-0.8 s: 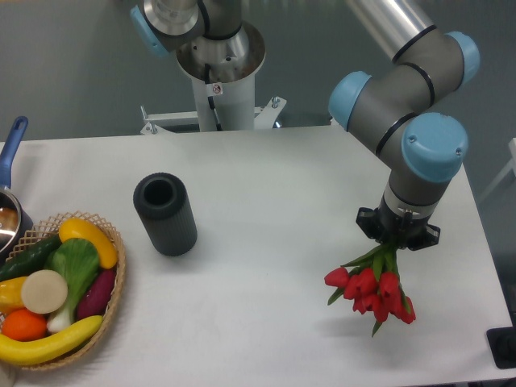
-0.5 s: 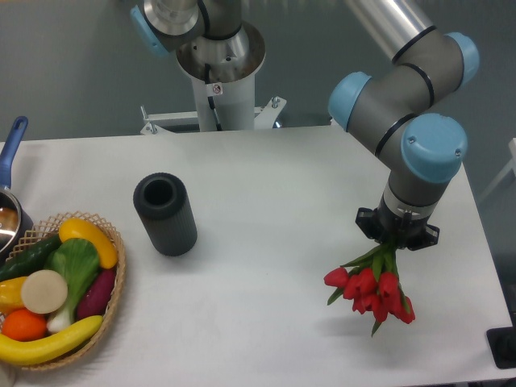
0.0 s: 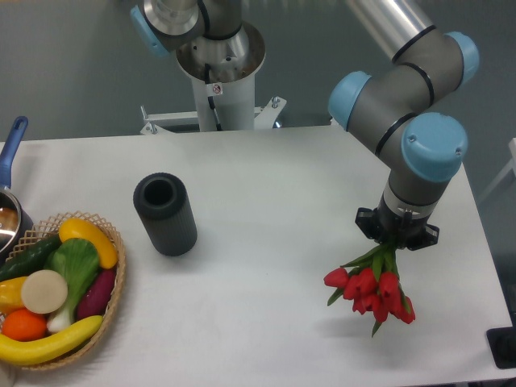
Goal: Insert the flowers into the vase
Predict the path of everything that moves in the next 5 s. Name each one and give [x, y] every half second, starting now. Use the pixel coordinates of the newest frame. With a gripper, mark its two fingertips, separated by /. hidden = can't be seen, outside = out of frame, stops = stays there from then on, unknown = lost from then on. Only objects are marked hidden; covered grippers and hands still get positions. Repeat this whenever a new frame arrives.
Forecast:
red tulip bouquet: [375, 284] [381, 299] [320, 311] [260, 323] [191, 314] [91, 229] [90, 189] [90, 150] [89, 110] [94, 120] [99, 129]
gripper: [390, 249]/[384, 248] [395, 262]/[389, 261] [382, 290]/[371, 289] [316, 301]/[307, 299] [224, 318]/[211, 313] [127, 244]/[116, 235] [110, 173]/[102, 163] [111, 160]/[104, 151] [105, 146]/[98, 137] [104, 143]/[97, 134] [110, 154]/[100, 142]

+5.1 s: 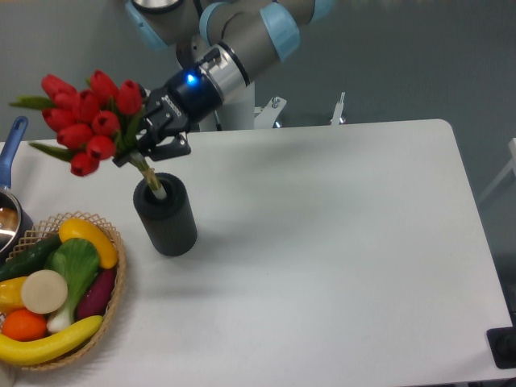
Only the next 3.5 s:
red tulip bouquet: [100, 131] [112, 155] [129, 178] [139, 185] [152, 182] [156, 185] [160, 188] [160, 188]
gripper: [115, 163]/[105, 149] [129, 186]/[114, 165] [143, 200]/[127, 178] [154, 204]/[130, 173] [168, 202]/[140, 169] [180, 199]/[149, 165] [196, 199]/[162, 168] [260, 191]/[219, 170]

